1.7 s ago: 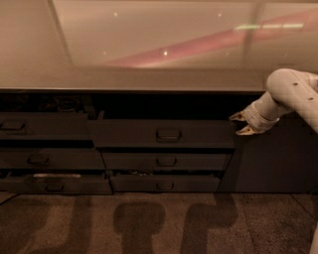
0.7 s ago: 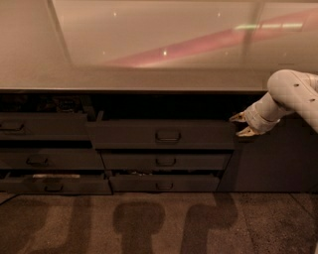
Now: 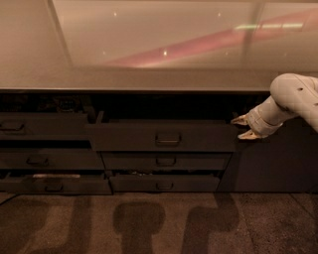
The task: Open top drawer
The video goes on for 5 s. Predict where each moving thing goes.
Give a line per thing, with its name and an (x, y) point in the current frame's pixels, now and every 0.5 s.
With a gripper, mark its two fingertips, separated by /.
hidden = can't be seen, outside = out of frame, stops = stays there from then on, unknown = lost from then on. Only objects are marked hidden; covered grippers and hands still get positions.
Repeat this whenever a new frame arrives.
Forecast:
robot gripper: (231, 122)/(238, 137) (233, 124)/(238, 136) (234, 126)/(239, 136) (236, 127)/(242, 137) (237, 128)/(242, 139) (240, 139)/(245, 149) (248, 169)/(251, 176) (256, 199)/(258, 203) (248, 189)/(249, 192) (239, 158)/(239, 162) (239, 146)/(240, 150)

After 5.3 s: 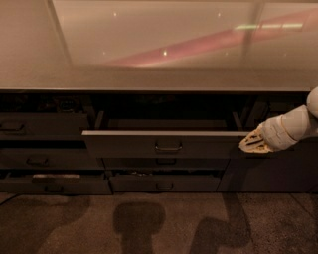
dark gray drawer with metal handle: (168, 131) (168, 131) (168, 131) (168, 131) (168, 131) (168, 131) (169, 132) (169, 133) (169, 135) (169, 140) (169, 149)
green chip bag: (156, 97) (156, 97) (156, 97) (156, 97) (156, 97) (156, 97) (156, 97) (155, 98) (155, 100) (155, 105) (154, 114)
robot gripper: (239, 144)/(240, 147) (233, 144)/(234, 148) (225, 136)/(226, 139) (219, 125)/(221, 129) (219, 124)/(221, 127) (216, 121)/(218, 124) (215, 125)/(217, 128) (213, 129)/(216, 132) (214, 131)/(217, 134) (215, 133)/(221, 142) (216, 133)/(231, 159)

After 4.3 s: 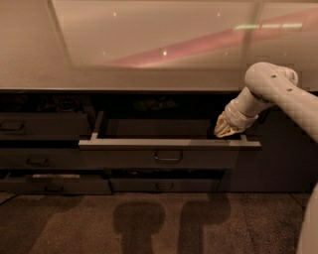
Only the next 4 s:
dark gray drawer with metal handle: (169, 137) (169, 146) (169, 155) (171, 163) (170, 167) (171, 169) (171, 176) (171, 184) (171, 186)
green chip bag: (155, 102) (154, 111) (153, 120) (153, 128) (153, 132) (153, 134) (153, 139) (153, 147) (153, 149)
robot gripper: (215, 133)/(218, 136) (216, 133)/(228, 153) (217, 133)/(238, 170) (220, 137)/(247, 187) (220, 141)/(246, 193) (219, 146)/(246, 197) (217, 160)/(248, 208) (214, 163)/(250, 217) (214, 170)/(250, 225)

